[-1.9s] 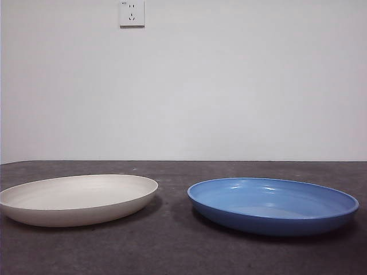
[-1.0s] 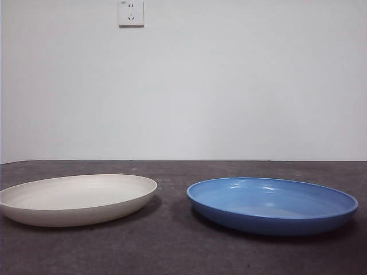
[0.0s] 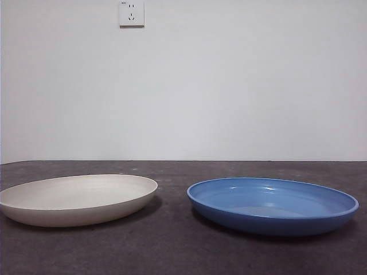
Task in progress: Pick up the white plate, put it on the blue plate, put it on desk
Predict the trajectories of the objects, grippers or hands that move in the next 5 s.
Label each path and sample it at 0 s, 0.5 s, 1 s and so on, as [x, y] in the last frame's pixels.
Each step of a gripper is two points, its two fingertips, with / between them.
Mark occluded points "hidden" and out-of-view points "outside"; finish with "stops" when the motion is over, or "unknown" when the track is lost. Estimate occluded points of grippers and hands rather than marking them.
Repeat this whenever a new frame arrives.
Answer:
white plate: [79, 200] [79, 200] [79, 200] [79, 200] [79, 200] [79, 200] [79, 200] [79, 200] [79, 199] [83, 192] [90, 170]
left gripper: outside outside [33, 3]/[0, 14] [28, 11]/[0, 24] [38, 12]/[0, 32] [49, 67]/[0, 94] [57, 134]/[1, 168] [59, 162]/[5, 194] [57, 172]/[17, 191] [38, 184]/[19, 192] [32, 169]/[24, 172]
right gripper: outside outside [335, 1]/[341, 8] [350, 19]/[358, 32] [356, 28]/[366, 45] [354, 27]/[366, 44] [351, 26]/[366, 44] [351, 26]/[366, 44] [351, 26]/[366, 44] [351, 26]/[366, 44] outside

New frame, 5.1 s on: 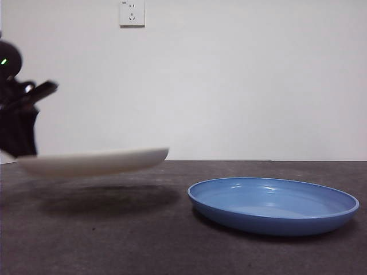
white plate: [93, 162] [171, 108] [258, 131] [268, 175] [270, 194] stops
left gripper: [34, 159]/[25, 162] [109, 108]/[102, 111] [186, 128]/[180, 133] [195, 164]/[189, 165] [214, 169]/[189, 176] [220, 107]/[176, 127] outside outside outside outside outside
right gripper: outside outside outside outside outside outside outside [330, 62]/[366, 92] [306, 121]/[361, 149] [292, 163]/[348, 188] [300, 188]/[338, 202]

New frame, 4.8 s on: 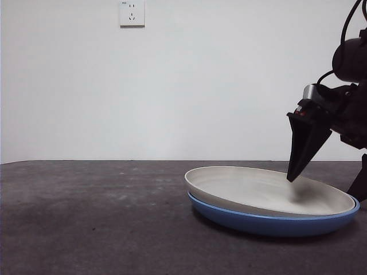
white plate: [270, 195] [265, 196] [261, 191] [228, 157] [190, 163] [179, 185] [180, 193] stops
blue plate: [273, 207] [269, 208] [265, 201] [232, 166] [193, 172] [182, 193] [183, 203] stops
right gripper: [290, 180]/[343, 202] [317, 201]/[330, 200] [319, 190]/[330, 188] [286, 151]/[297, 150] [253, 162]/[263, 161] [242, 184]/[253, 184] [231, 184]/[258, 197] [241, 132]/[291, 152] [251, 95]/[314, 117] outside outside

